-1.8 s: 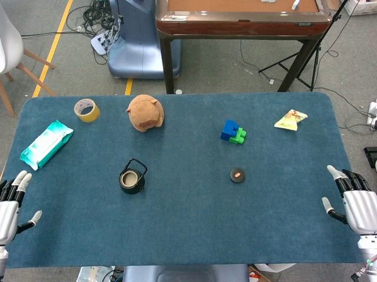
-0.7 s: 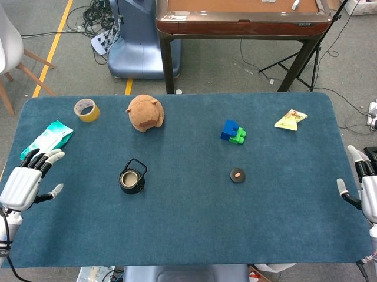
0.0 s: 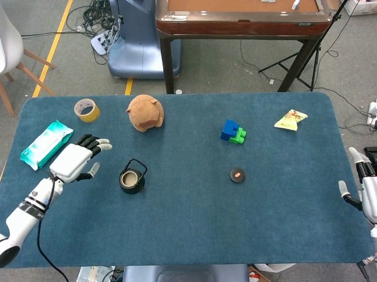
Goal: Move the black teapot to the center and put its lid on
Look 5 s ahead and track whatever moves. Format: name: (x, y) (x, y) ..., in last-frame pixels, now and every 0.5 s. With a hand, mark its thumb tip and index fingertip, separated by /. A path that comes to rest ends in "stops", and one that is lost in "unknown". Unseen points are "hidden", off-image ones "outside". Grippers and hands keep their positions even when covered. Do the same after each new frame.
left robot hand: (98, 163) (121, 161) (131, 162) (136, 165) (139, 168) (140, 170) (136, 170) (125, 171) (119, 173) (121, 178) (124, 180)
right robot hand: (341, 182)/(350, 148) (343, 184)/(352, 150) (348, 187)/(358, 153) (353, 188)/(363, 155) (355, 188)/(366, 155) (357, 189)/(368, 156) (356, 189)/(367, 157) (353, 188)/(364, 156) stops

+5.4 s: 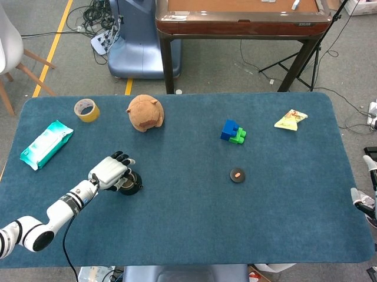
black teapot: (129, 182) (129, 183) (128, 185) (129, 185) (135, 183) (150, 182) (172, 182) (189, 182) (199, 186) (199, 185) (196, 186)
left robot hand: (126, 179) (125, 182) (124, 181) (126, 180) (131, 179) (147, 177) (169, 177) (186, 177) (198, 181) (197, 180) (194, 182)
right robot hand: (353, 189)/(364, 156) (352, 188)/(363, 155) (352, 188)/(363, 155) (352, 187)/(363, 155) (349, 187)/(359, 155) (347, 187)/(356, 155) (347, 188)/(356, 156) (350, 190)/(361, 157) (354, 192)/(365, 160) (356, 193)/(367, 161) (356, 193)/(368, 161)

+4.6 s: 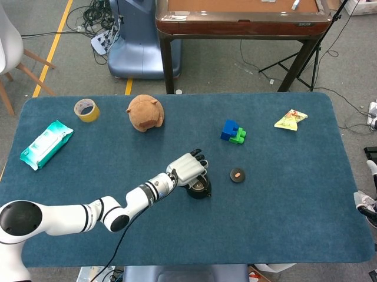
black teapot: (199, 185) (196, 186) (189, 185) stops
left robot hand: (197, 180) (193, 182) (189, 181) (192, 180) (172, 167) (132, 157) (80, 169) (53, 188) (45, 199) (43, 203) (42, 203)
right robot hand: (356, 193)/(368, 161) (356, 193)/(368, 161) (355, 193)/(365, 160) (356, 193)/(367, 161) (346, 191)/(354, 158) (327, 188)/(328, 158) (293, 190)/(283, 163) (262, 192)/(247, 167) (249, 186)/(235, 165) (245, 182)/(233, 163) (244, 181)/(232, 164)

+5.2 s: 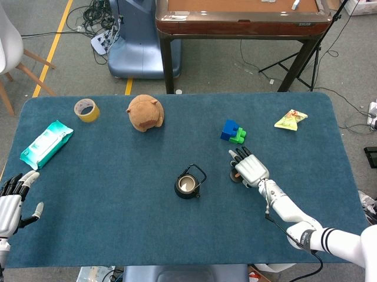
round black lid with orange knob: (237, 175) (237, 175) (234, 175) (213, 173) (193, 176) (187, 181) stops
right robot hand: (243, 181)/(232, 163) (242, 181)/(231, 166) (239, 182)/(228, 166) (219, 180)/(207, 163) (199, 183)/(185, 167) (192, 186)/(177, 171) (191, 188)/(176, 174) (191, 189)/(176, 175) (192, 187)/(174, 171) (226, 172)/(214, 151) (286, 175)/(282, 150)

